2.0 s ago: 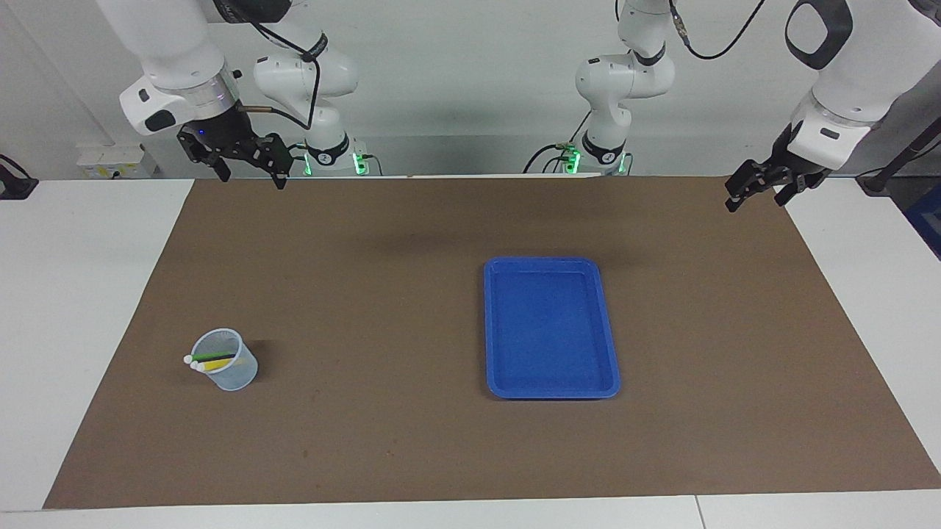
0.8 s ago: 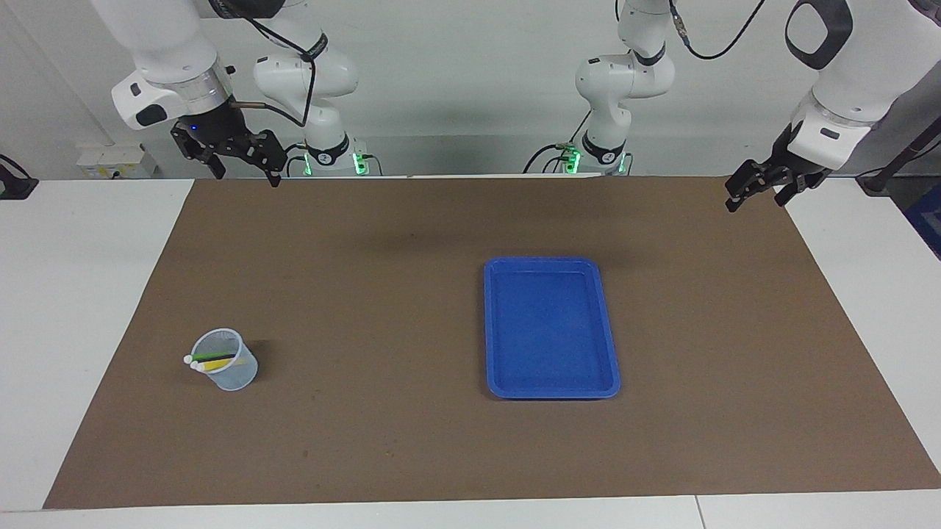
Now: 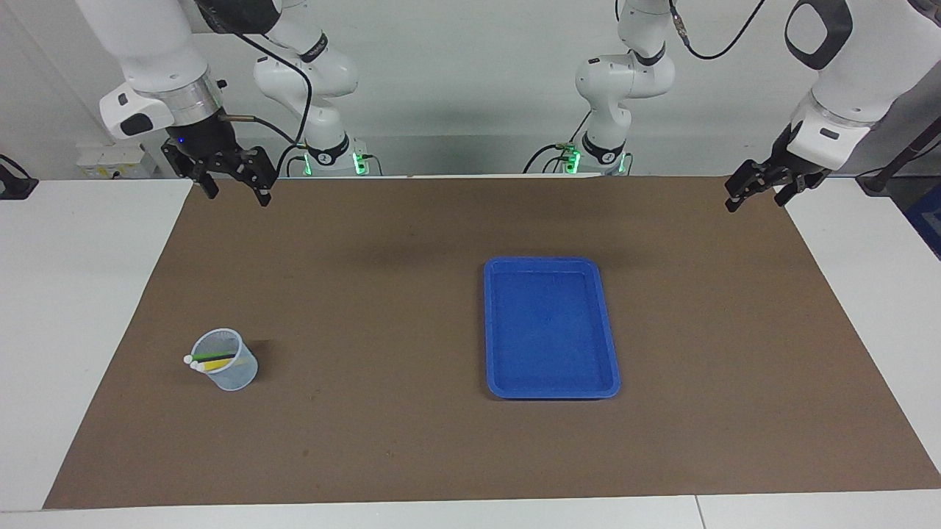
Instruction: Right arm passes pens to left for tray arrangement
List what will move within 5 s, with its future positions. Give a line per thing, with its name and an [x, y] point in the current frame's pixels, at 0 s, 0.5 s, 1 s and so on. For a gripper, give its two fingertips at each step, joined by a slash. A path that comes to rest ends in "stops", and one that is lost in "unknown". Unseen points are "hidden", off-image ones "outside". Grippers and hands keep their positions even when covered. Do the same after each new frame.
robot's right gripper: [216, 196]/[265, 203] [192, 254]/[239, 264] [176, 314]/[223, 321] [174, 363]/[218, 365] [177, 378]/[218, 378] [193, 379]/[229, 379] [195, 374]/[230, 374] [201, 367]/[231, 366] [202, 373]/[227, 372] [206, 373]/[217, 373] [203, 366]/[213, 366]

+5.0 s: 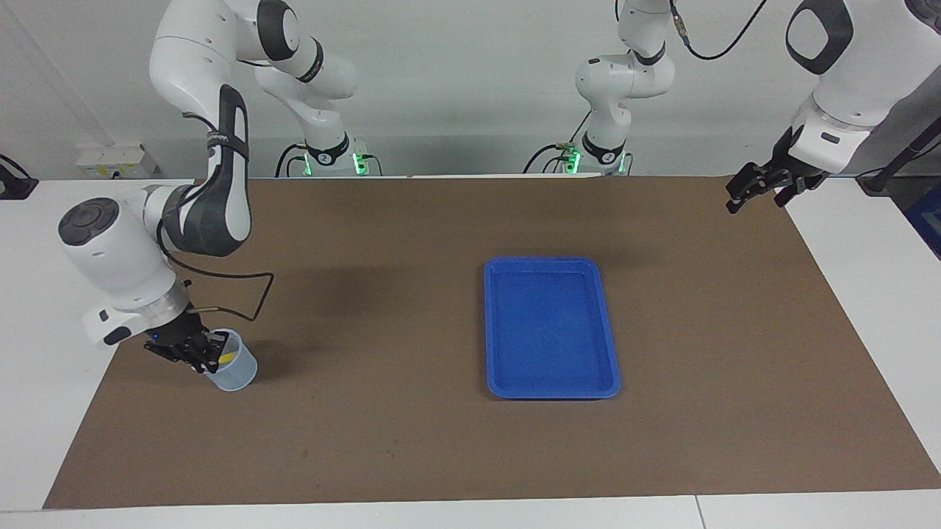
yellow pen: [222, 359] [220, 343] [243, 316] [347, 297] [428, 278] [494, 256] [520, 243] [532, 230] [540, 222] stops
robot's left gripper: [734, 209]/[778, 202] [734, 208]/[779, 201] [734, 208]/[779, 201] [729, 210]/[771, 200] [703, 213]/[733, 194] [669, 224]/[681, 194] [652, 236]/[642, 200] [625, 252]/[598, 218] [582, 248]/[555, 216] [570, 243]/[545, 213] [564, 241]/[548, 222]
robot's right gripper: [203, 367]/[213, 366] [188, 335]/[198, 335] [225, 312]/[234, 314] [335, 295]/[340, 300] [422, 267]/[425, 273] [478, 244]/[479, 251] [491, 234]/[492, 241] [498, 224]/[500, 231] [507, 217]/[509, 224] stops

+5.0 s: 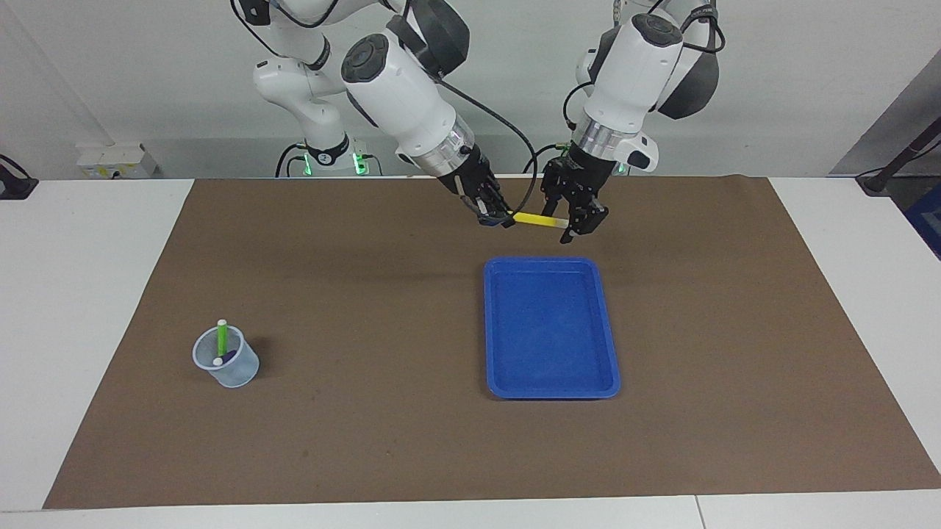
robot's right gripper: [508, 216]/[509, 224] [508, 216]/[510, 223] [508, 215]/[510, 223] [509, 214]/[510, 222] [508, 215]/[510, 222] [508, 215]/[510, 222] [508, 215]/[510, 222] [508, 215]/[510, 222] [508, 215]/[510, 223] [507, 212]/[510, 228] [501, 198]/[509, 234]

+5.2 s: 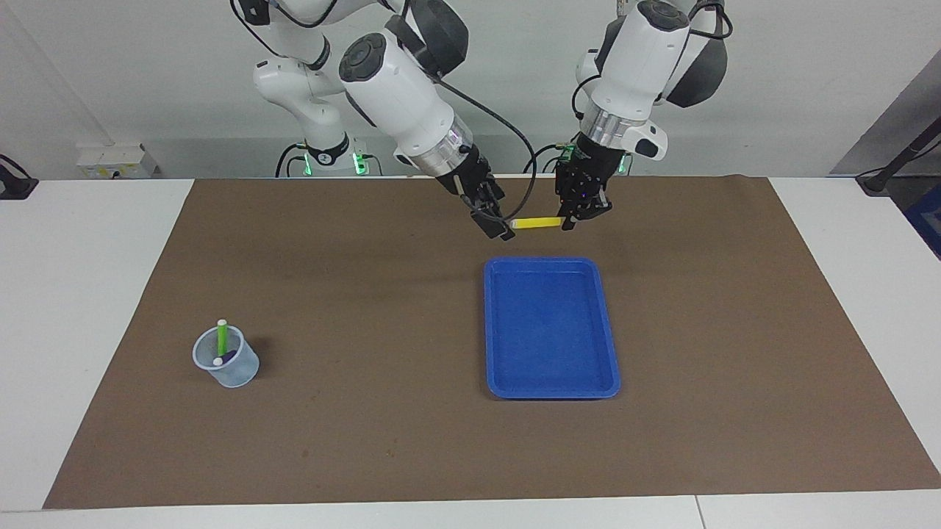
yellow pen: [541, 223] [559, 224] [563, 235] [564, 257] [566, 273] [562, 286] [558, 296] [552, 299] [543, 301] stops
robot's left gripper: [567, 229]/[561, 223] [584, 231]/[579, 224] [590, 240]/[586, 233] [586, 266]/[583, 259] [589, 283]/[587, 277] [582, 298]/[580, 291] [578, 304]/[576, 298] [576, 310]/[574, 304] [563, 308]/[562, 302] stops
robot's right gripper: [500, 199]/[509, 235] [471, 219]/[488, 250] [405, 235]/[438, 257] [350, 228]/[392, 239] [273, 243]/[321, 247] [234, 273]/[283, 275] [210, 318]/[254, 320] [203, 330]/[241, 332] [213, 332]/[232, 332] [212, 331]/[225, 332] [213, 330]/[222, 331]

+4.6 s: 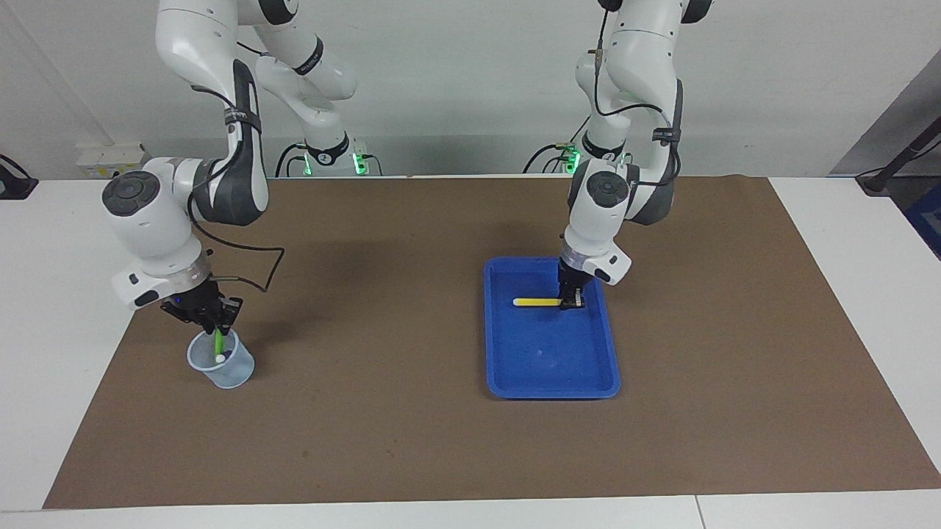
green pen: [219, 348] [217, 346] [210, 331] [215, 302] [258, 290] [321, 274] [371, 253] [411, 237] [432, 232] [438, 232] [440, 232]
robot's left gripper: [563, 309]/[562, 302] [564, 308]/[562, 302] [566, 314]/[561, 294] [569, 318]/[561, 286] [574, 315]/[566, 282] [574, 310]/[566, 275] [545, 302]/[541, 267] [503, 283]/[501, 248] [479, 267]/[473, 231] [469, 266]/[457, 230] [456, 261]/[443, 228]
robot's right gripper: [212, 331]/[223, 331] [213, 330]/[222, 331] [203, 308]/[212, 309] [208, 274]/[217, 276] [260, 261]/[267, 265] [327, 245]/[331, 250] [375, 222]/[378, 228] [397, 208]/[399, 215] [415, 212]/[416, 219] [421, 212]/[422, 219] [424, 212]/[425, 220]

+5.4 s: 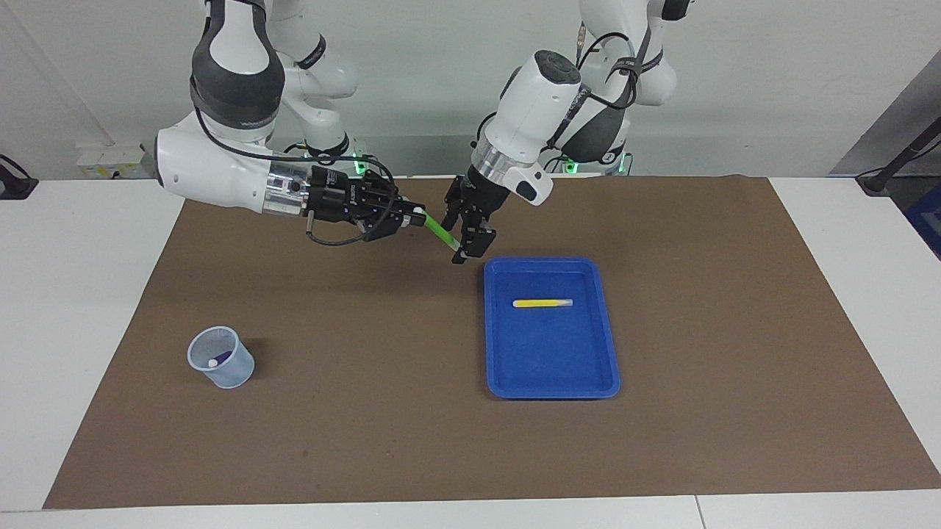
green pen: [440, 232] [443, 231] [443, 231] [443, 231] [449, 229] [488, 243] [532, 260] [547, 278] [551, 298] [556, 311] [562, 314]
robot's left gripper: [458, 263]/[446, 232] [458, 261]/[452, 246] [457, 257]/[454, 250] [457, 257]/[454, 250] [465, 257]/[463, 250] [513, 272]/[511, 265] [556, 282]/[554, 276] [567, 297]/[565, 290] [573, 320]/[571, 314] [577, 331]/[575, 325] [584, 333]/[582, 327]
robot's right gripper: [424, 212]/[425, 220] [426, 211]/[427, 218] [428, 211]/[429, 219] [425, 203]/[428, 227] [417, 201]/[422, 238] [394, 218]/[404, 250] [349, 242]/[376, 262] [276, 271]/[318, 280] [226, 306]/[275, 307] [186, 345]/[235, 342] [188, 369]/[227, 365]

